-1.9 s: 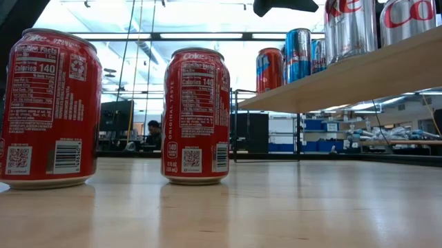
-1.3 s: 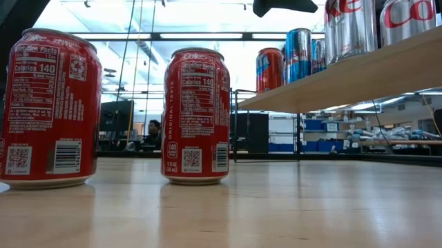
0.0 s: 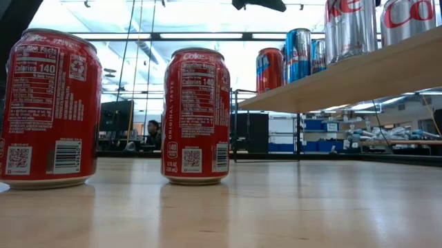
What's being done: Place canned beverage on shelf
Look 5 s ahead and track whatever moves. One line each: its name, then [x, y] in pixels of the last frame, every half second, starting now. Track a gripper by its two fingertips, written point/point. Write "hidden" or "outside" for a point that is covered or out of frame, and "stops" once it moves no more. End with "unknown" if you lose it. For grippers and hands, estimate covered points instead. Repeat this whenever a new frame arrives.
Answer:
robot's left gripper: [283, 8]/outside outside outside outside outside outside outside outside outside outside outside
robot's right gripper: outside/[334, 4] outside outside outside outside outside outside outside stops

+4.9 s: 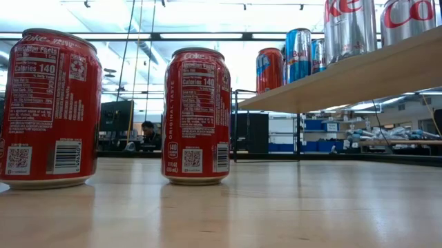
red Coca-Cola can: [51, 110] [51, 110] [51, 110] [54, 110] [64, 111] stops
red and black Coke Zero can: hidden hidden hidden [0, 96] [0, 101] [42, 112] [112, 122] [150, 125] [179, 125] [187, 125] [187, 125]
robot's left gripper: outside outside outside outside outside [13, 101]/outside [109, 109]/[106, 103] [139, 122]/[141, 116] [168, 117]/[173, 107] [173, 117]/[177, 108] [172, 116]/[177, 107]

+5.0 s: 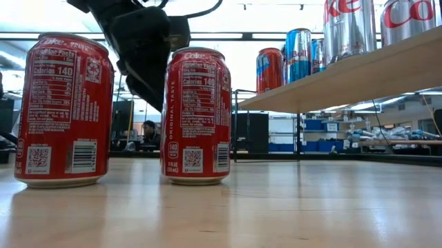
red and black Coke Zero can: [187, 125] [186, 126] [184, 126] [186, 126] [201, 126] [229, 126] [244, 127] [244, 127] [244, 127] [244, 127] [245, 119]
robot's left gripper: [172, 116]/[177, 107] [165, 119]/[170, 108] [159, 123]/[161, 109] [157, 121]/[158, 113] [176, 115]/[179, 108] [203, 119]/[208, 112] [213, 100]/[219, 90] [167, 75]/[172, 63] [154, 42]/[159, 26] [139, 23]/[144, 6] [135, 27]/[139, 10]
robot's right gripper: outside outside outside outside outside outside outside outside/[226, 10] [226, 29]/[216, 52] [238, 83]/[221, 92] [249, 112]/[233, 118]

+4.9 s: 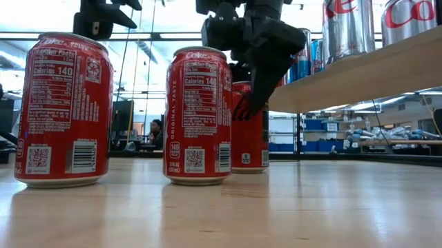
red and black Coke Zero can: [244, 127] [249, 84] [254, 41] [268, 15] [279, 18] [292, 34] [303, 41] [306, 43] [308, 48] stops
robot's left gripper: [135, 27]/[140, 10] [130, 32]/[134, 17] stops
robot's right gripper: [251, 109]/[234, 116] [245, 97]/[231, 105] [245, 29]/[233, 48] outside/[260, 16] outside/[272, 16] [290, 20]/[279, 36] [305, 28]/[291, 43] [309, 29]/[293, 45] [312, 29]/[295, 45] [300, 9]/[286, 26] outside/[256, 7]

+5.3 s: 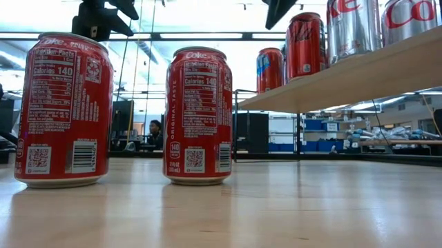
red and black Coke Zero can: [306, 49] [313, 49] [317, 49] stops
silver Diet Coke can: [409, 28] [409, 28] [409, 28] [409, 28] [409, 28] [409, 28] [409, 28] [409, 28] [406, 29] [386, 39] [385, 40]
robot's right gripper: [276, 18]/[267, 29] [286, 33]/[281, 38] [287, 29]/[283, 34] [310, 3]/[301, 11] [326, 17]/[317, 23] outside/[327, 9] outside outside outside [429, 35]/[423, 39] outside

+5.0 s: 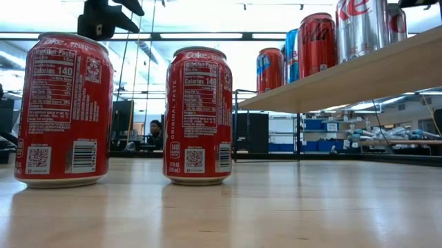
red Coca-Cola can: [198, 116] [198, 116] [198, 116] [198, 116] [198, 116] [198, 116] [204, 116] [219, 114] [233, 112] [243, 113] [248, 114]
robot's left gripper: [138, 31]/[142, 15] outside outside outside outside [74, 17]/outside [74, 12]/outside [74, 11]/outside [74, 11]/outside [81, 13]/outside [81, 13]/outside
robot's right gripper: outside outside outside outside outside/[204, 17] [164, 1]/[188, 39] [166, 48]/[194, 77] [177, 73]/[198, 94] [234, 68]/[203, 86] [243, 35]/[223, 72] [208, 45]/[241, 82]

